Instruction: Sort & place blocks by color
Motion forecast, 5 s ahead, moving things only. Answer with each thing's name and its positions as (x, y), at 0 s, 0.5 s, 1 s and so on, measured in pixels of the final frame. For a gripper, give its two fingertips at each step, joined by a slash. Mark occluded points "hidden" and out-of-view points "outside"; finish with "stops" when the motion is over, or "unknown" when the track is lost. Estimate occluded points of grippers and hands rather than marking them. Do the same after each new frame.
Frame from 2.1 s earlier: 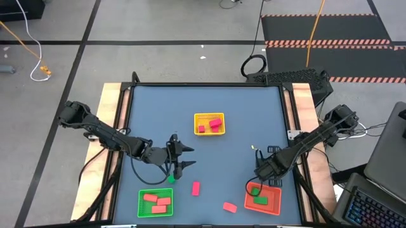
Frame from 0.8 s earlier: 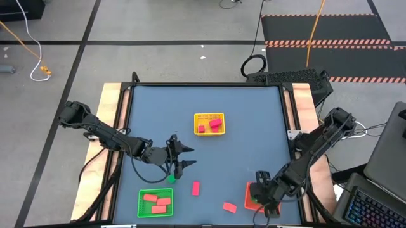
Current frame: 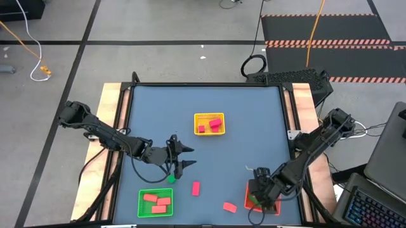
salmon red block: (230, 207) (230, 207) (230, 207) (230, 207) (230, 207) (229, 207) (228, 207) (220, 195) (214, 193) stops
robot's left gripper: (194, 151)/(196, 162) (193, 163)/(195, 175) (199, 175)/(202, 187) (201, 187)/(203, 198) (201, 187)/(203, 198) (201, 187)/(203, 198) (201, 187)/(204, 198) (205, 190)/(206, 202) (210, 188)/(210, 200) stops
robot's right gripper: (259, 201)/(258, 190) (246, 203)/(244, 193) (237, 208)/(234, 198) (231, 214)/(229, 204) (230, 212)/(229, 202) (231, 212)/(230, 202) (228, 209)/(227, 203) (221, 205)/(221, 199) (215, 197)/(215, 191) stops

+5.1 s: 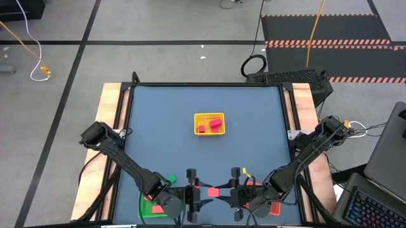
salmon red block: (213, 192) (213, 192) (213, 193) (214, 193) (213, 192) (214, 193) (214, 193) (214, 193) (211, 194) (198, 197) (185, 201)
robot's left gripper: (213, 188)/(213, 200) (213, 185)/(214, 196) (213, 191)/(213, 191) (212, 191)/(213, 199) (214, 185)/(215, 202) (215, 188)/(216, 201) (215, 192)/(215, 200) (215, 191)/(215, 203) (214, 189)/(214, 197) (215, 189)/(215, 196) (197, 191)/(197, 198)

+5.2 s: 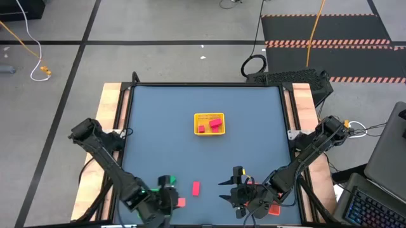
salmon red block: (180, 202) (168, 203) (163, 200) (166, 198) stops
green cube: (171, 179) (171, 179) (171, 179) hidden hidden hidden hidden hidden hidden (226, 177) (234, 174)
robot's left gripper: (181, 199)/(181, 206) (154, 205)/(155, 213) (157, 188)/(160, 201) (169, 173)/(175, 182) (169, 174)/(175, 183) (169, 175)/(176, 184) (171, 177)/(177, 185) (171, 177)/(174, 182) (190, 178)/(192, 183) (231, 172)/(231, 179) (235, 174)/(236, 180)
robot's right gripper: (219, 195)/(218, 184) (220, 194)/(220, 183) (220, 194)/(220, 183) (221, 194)/(220, 184) (239, 197)/(239, 186) (243, 200)/(242, 189) (243, 200)/(242, 189) (243, 200)/(242, 189) (241, 197)/(240, 186) (239, 197)/(239, 185) (241, 186)/(244, 178)

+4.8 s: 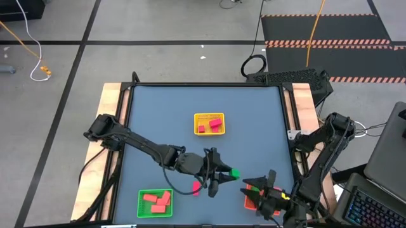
green cube: (234, 174) (234, 174) (234, 175) (235, 177) (245, 185) (255, 193) (263, 198) (262, 193) hidden hidden hidden
robot's left gripper: (234, 173)/(235, 179) (236, 174)/(236, 181) (235, 174)/(236, 181) (234, 173)/(235, 180) (216, 173)/(215, 186) (199, 183)/(199, 192) (197, 183)/(197, 191) (195, 177)/(200, 188) (191, 181)/(199, 190) (189, 183)/(198, 190) (188, 182)/(196, 190)
robot's right gripper: (241, 190)/(243, 181) (238, 181)/(241, 173) (232, 184)/(235, 174) (232, 179)/(234, 174) (238, 201)/(239, 195) (256, 200)/(256, 193) (265, 198)/(267, 190) (257, 205)/(260, 188) (236, 195)/(239, 178) (227, 186)/(230, 169) (226, 185)/(230, 168)

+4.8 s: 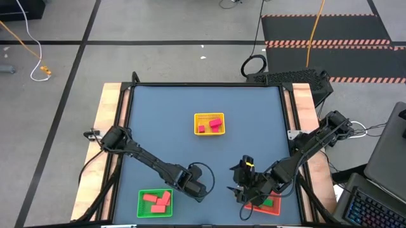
pink block: hidden hidden (178, 190) hidden hidden (180, 184) (190, 163) (200, 142) hidden (206, 130) (206, 130)
robot's left gripper: (189, 184)/(198, 191) (183, 181)/(191, 188) (180, 179)/(185, 183) (175, 184)/(181, 193) (173, 183)/(180, 193) (179, 178)/(181, 182) (196, 138)/(198, 143) (204, 124)/(206, 130) (203, 120)/(207, 132) (209, 147)/(209, 154) (199, 149)/(200, 152)
robot's right gripper: (227, 186)/(230, 169) (226, 185)/(230, 168) (226, 184)/(230, 167) (229, 185)/(232, 169) (228, 186)/(231, 170) (228, 186)/(231, 170) (228, 185)/(231, 169) (227, 183)/(230, 167) (227, 182)/(230, 167) (226, 177)/(230, 161) (223, 161)/(226, 150)

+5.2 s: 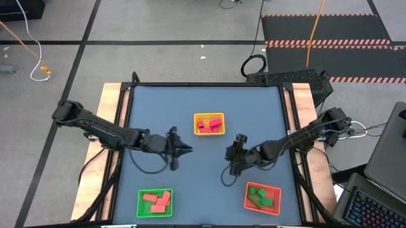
robot's left gripper: (193, 149)/(193, 151) (175, 140)/(175, 140) (166, 138)/(166, 138) (165, 142)/(165, 142) (163, 142)/(163, 142) stops
robot's right gripper: (224, 158)/(226, 149) (228, 146)/(228, 145) (243, 141)/(243, 141) (249, 142)/(248, 142) (251, 142)/(251, 142) stops

